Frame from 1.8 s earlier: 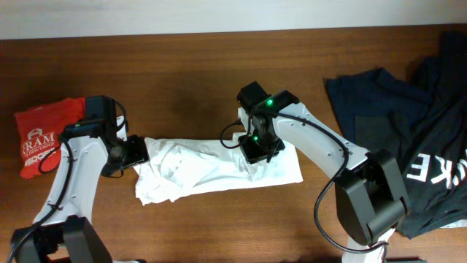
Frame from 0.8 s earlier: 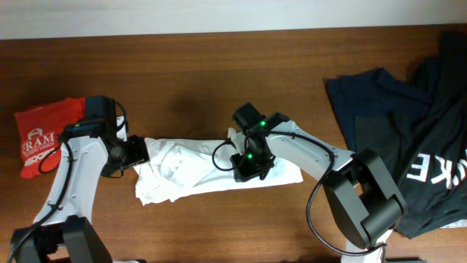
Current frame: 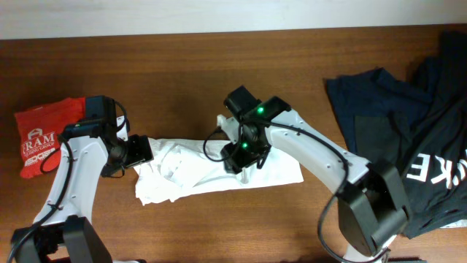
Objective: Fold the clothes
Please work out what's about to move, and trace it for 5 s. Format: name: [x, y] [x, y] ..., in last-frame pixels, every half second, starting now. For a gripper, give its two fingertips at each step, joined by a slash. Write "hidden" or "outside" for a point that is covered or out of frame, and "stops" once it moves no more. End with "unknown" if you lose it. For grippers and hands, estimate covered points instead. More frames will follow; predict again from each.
white shirt: [217, 167] [217, 167] [217, 167] [217, 167] [218, 167] [195, 160] [195, 159] [215, 164] [220, 164] [217, 163] [208, 159]
robot's left gripper: [121, 164]/[149, 153] [132, 168]/[161, 163] [146, 167]/[152, 166] [145, 169]/[165, 165] [153, 170]/[161, 168] [128, 153]/[128, 153] [187, 139]/[187, 139] [223, 151]/[224, 151] [234, 130]/[249, 135] [186, 140]/[200, 141] [162, 145]/[181, 144]
robot's right gripper: [227, 172]/[241, 163] [267, 152]/[287, 148] [267, 152]/[287, 147] [267, 152]/[288, 147] [267, 152]/[288, 147] [303, 143]/[325, 142] [310, 142]/[333, 141] [310, 145]/[332, 144] [306, 145]/[328, 144] [246, 158]/[262, 152] [227, 161]/[241, 153]

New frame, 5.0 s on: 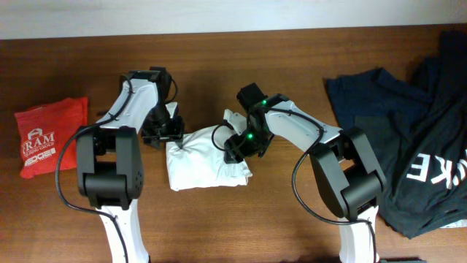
white shirt: [208, 159] [208, 154] [208, 154] [207, 155] [205, 156] [197, 161] [193, 164] [194, 166] [144, 127] [88, 124] [63, 132]
robot's left gripper: [162, 145]/[181, 144] [159, 150]/[181, 148] [169, 197]/[188, 195] [156, 186]/[175, 182] [157, 145]/[185, 145] [162, 152]/[172, 152] [148, 128]/[176, 126] [183, 137]/[196, 139] [159, 112]/[160, 112] [50, 102]/[51, 102] [11, 119]/[34, 103]
robot's right gripper: [227, 161]/[241, 153] [245, 143]/[262, 137] [248, 145]/[265, 139] [249, 146]/[266, 140] [250, 148]/[268, 141] [256, 152]/[274, 147] [264, 151]/[283, 146] [264, 152]/[284, 147] stops

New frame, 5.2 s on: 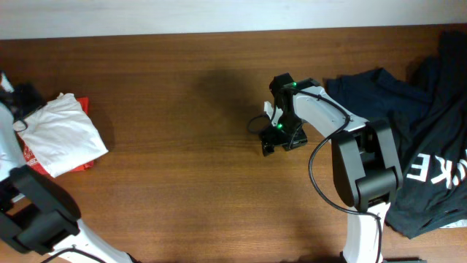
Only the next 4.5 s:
robot's left gripper: [14, 114]/[38, 98] [144, 131]/[178, 129] [136, 148]/[173, 147] [123, 172]/[164, 175] [123, 173]/[164, 175] [123, 173]/[164, 175] [123, 173]/[164, 175] [127, 169]/[166, 172] [122, 168]/[160, 168] [121, 168]/[160, 168]
robot's right gripper: [265, 154]/[286, 149] [292, 151]/[320, 158] [308, 141]/[341, 140] [328, 170]/[367, 164] [334, 163]/[377, 155] [322, 163]/[361, 155] stops

